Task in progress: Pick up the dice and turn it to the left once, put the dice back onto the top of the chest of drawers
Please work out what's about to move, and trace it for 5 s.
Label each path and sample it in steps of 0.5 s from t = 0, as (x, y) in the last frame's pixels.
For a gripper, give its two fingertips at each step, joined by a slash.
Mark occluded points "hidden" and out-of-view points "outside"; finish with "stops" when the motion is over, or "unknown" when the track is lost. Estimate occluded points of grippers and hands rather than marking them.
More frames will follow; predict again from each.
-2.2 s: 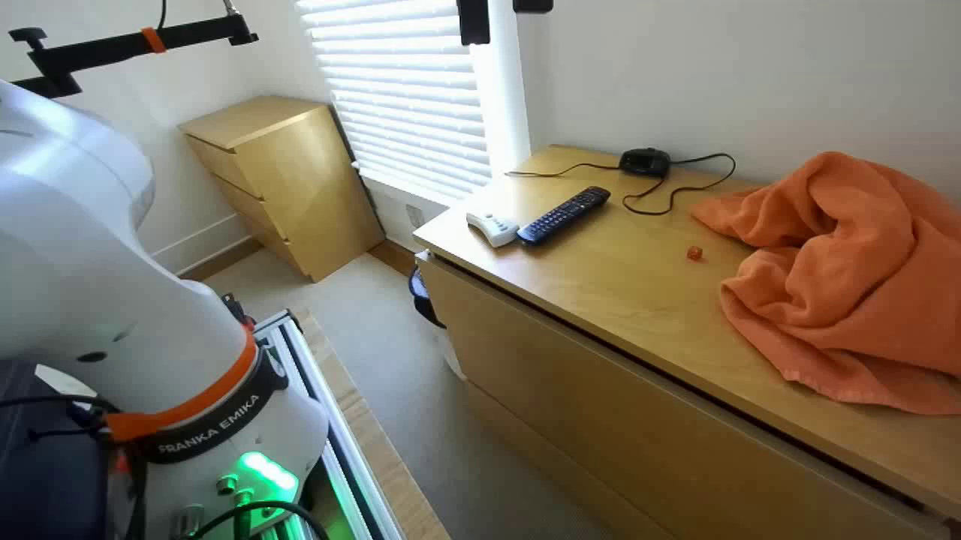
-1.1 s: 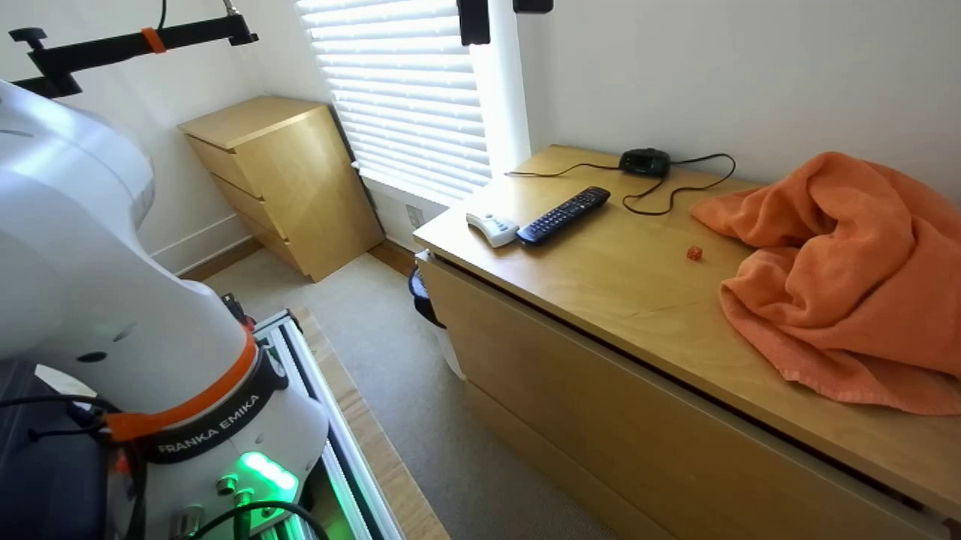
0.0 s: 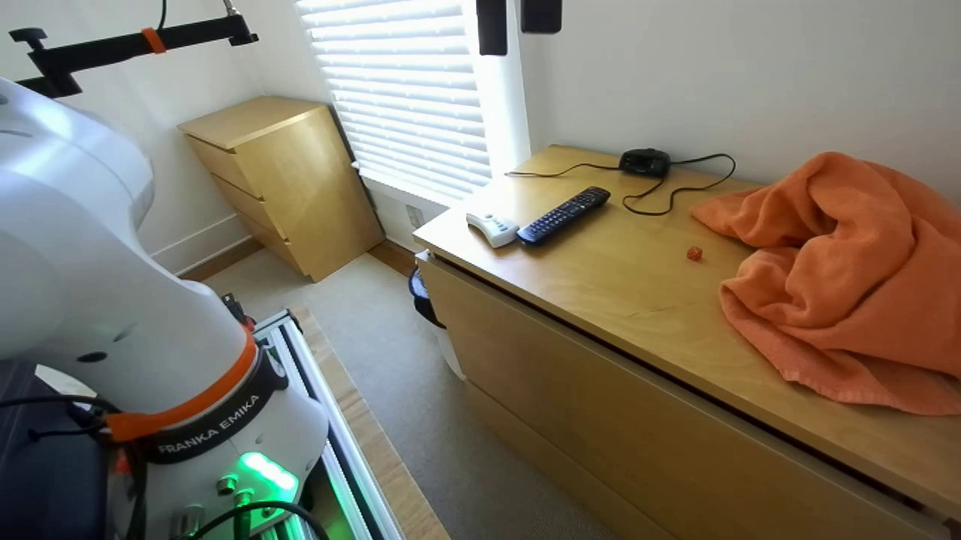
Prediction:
gripper: (546, 31)/(498, 56) (612, 113)/(585, 87) (648, 130)/(632, 90) (672, 149)/(675, 111) (680, 200)/(706, 169) (684, 210)/(714, 182) (677, 237)/(704, 212) (680, 262)/(707, 237) (688, 264)/(716, 240) (683, 267)/(710, 243) (683, 265)/(698, 251)

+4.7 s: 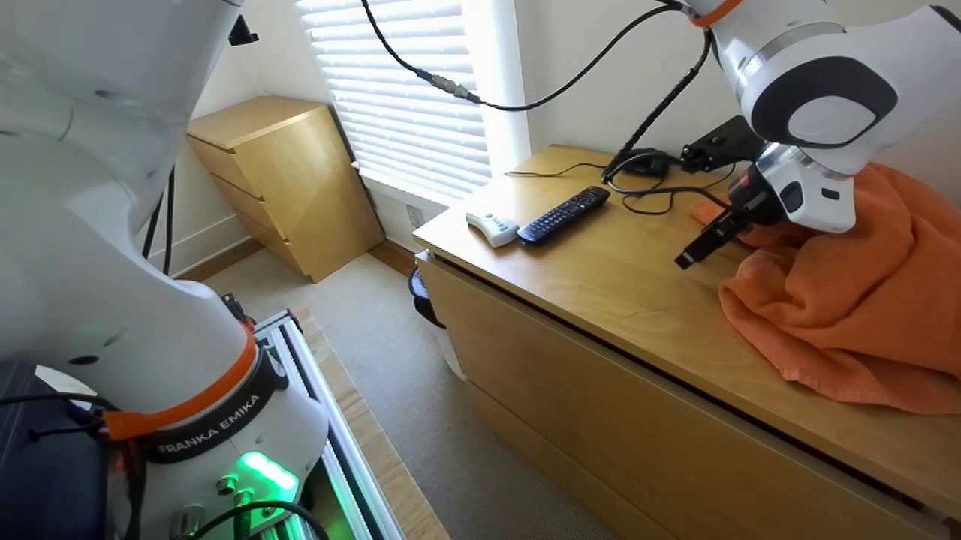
gripper: (681, 267)/(704, 246) (687, 260)/(694, 253) (686, 259)/(700, 245) (690, 262)/(713, 239) (694, 261)/(703, 253) (693, 252)/(698, 248) (704, 241)/(708, 236) (706, 256)/(710, 251) (703, 260)/(707, 255) (698, 258)/(701, 253) (693, 259)/(699, 252)

